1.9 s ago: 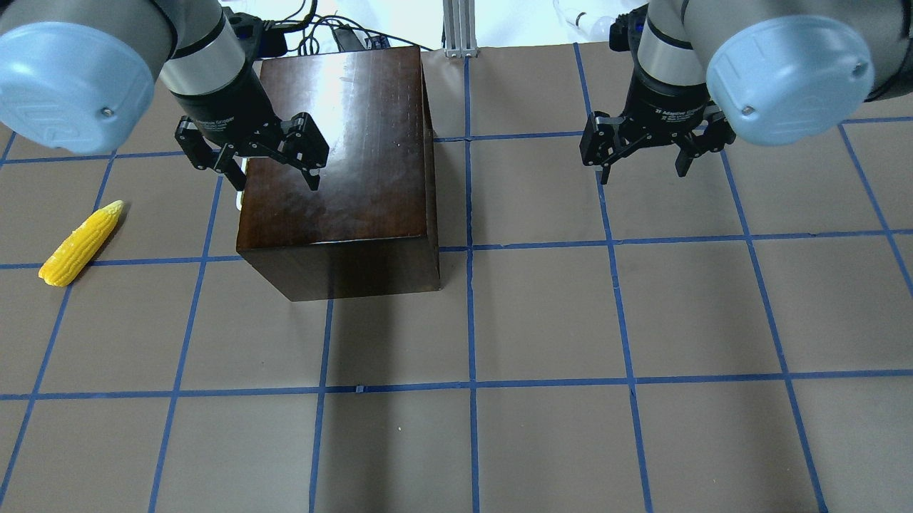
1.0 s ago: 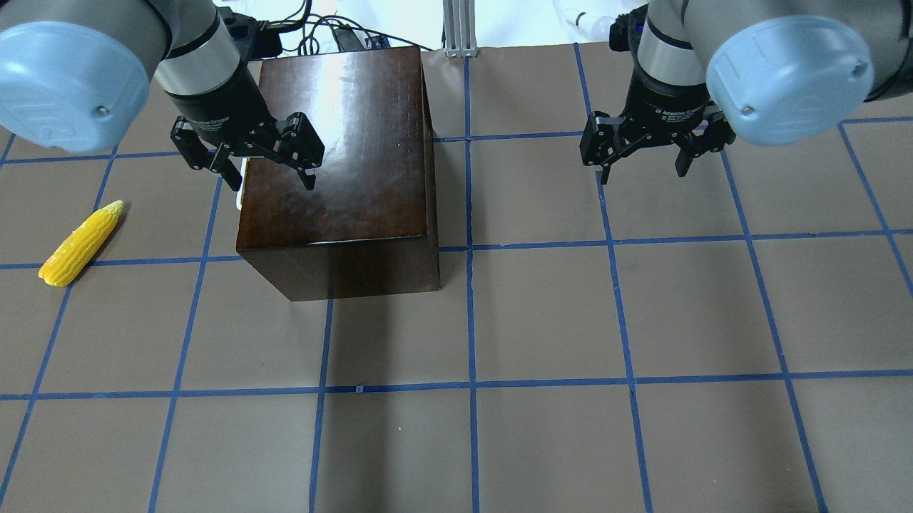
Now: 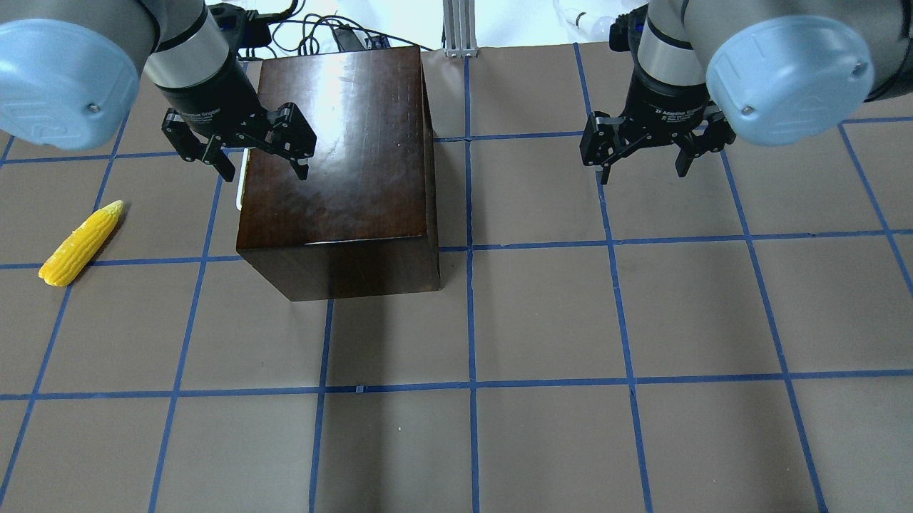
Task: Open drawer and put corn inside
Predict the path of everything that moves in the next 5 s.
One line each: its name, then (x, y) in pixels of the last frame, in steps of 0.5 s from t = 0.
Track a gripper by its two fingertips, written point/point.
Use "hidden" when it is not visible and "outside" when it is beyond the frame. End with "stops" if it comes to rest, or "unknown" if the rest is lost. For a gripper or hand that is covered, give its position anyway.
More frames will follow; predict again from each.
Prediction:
robot's left gripper: (234, 173)/(300, 171) (203, 163)/(270, 157) (130, 154)/(194, 148) (101, 146)/(156, 144) (150, 152)/(195, 146) (184, 160)/(225, 151) (205, 172)/(243, 163) (218, 177)/(254, 168) (225, 185)/(260, 175) stops

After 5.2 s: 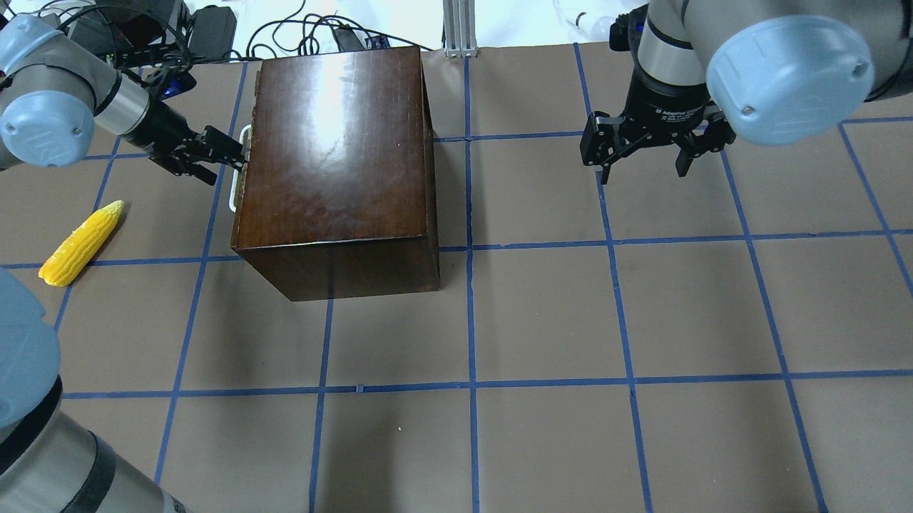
wooden drawer with white handle: (325, 177) (312, 177) (298, 178) (286, 178) (276, 178) (269, 178) (259, 179) (251, 178) stops
robot's left gripper: (217, 181)/(252, 173) (202, 180)/(236, 172) (192, 181)/(226, 173) (175, 178)/(209, 172) (161, 176)/(195, 171) (148, 177)/(181, 175) (138, 172)/(172, 173) (129, 165)/(163, 167) (91, 161)/(127, 161) (38, 169)/(75, 179) (26, 194)/(55, 216)

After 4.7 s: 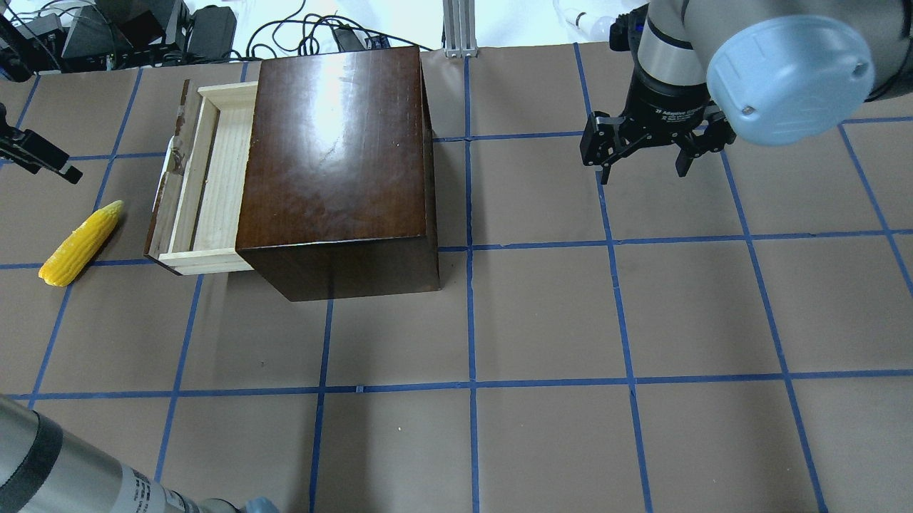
yellow corn cob: (81, 244) (81, 244) (81, 244) (81, 244) (80, 244) (78, 238) (70, 218) (56, 181) (39, 131) (57, 115) (132, 119)
robot's left gripper: (27, 177)/(61, 193) (36, 204)/(64, 228) (55, 227)/(82, 251) (53, 238)/(78, 263) (53, 248)/(75, 271) (61, 252)/(71, 262) (48, 223)/(57, 230) (35, 189)/(46, 196) (20, 150)/(32, 155) (60, 124)/(74, 126) (133, 128)/(147, 128)

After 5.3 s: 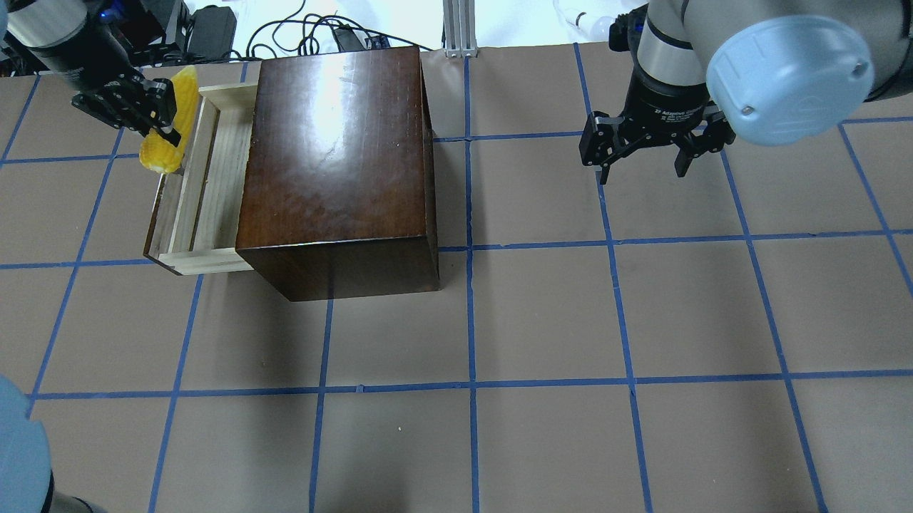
yellow corn cob: (170, 121) (195, 146) (215, 155) (217, 157) (220, 162) (223, 167) stops
robot's left gripper: (164, 145)/(179, 144) (190, 169)/(204, 167) (211, 177)/(223, 175) (204, 175)/(230, 171) (178, 159)/(228, 152) (147, 128)/(202, 120) (125, 127)/(189, 117) (177, 132)/(243, 120) (214, 158)/(282, 153) (223, 166)/(291, 162) (222, 168)/(290, 165)

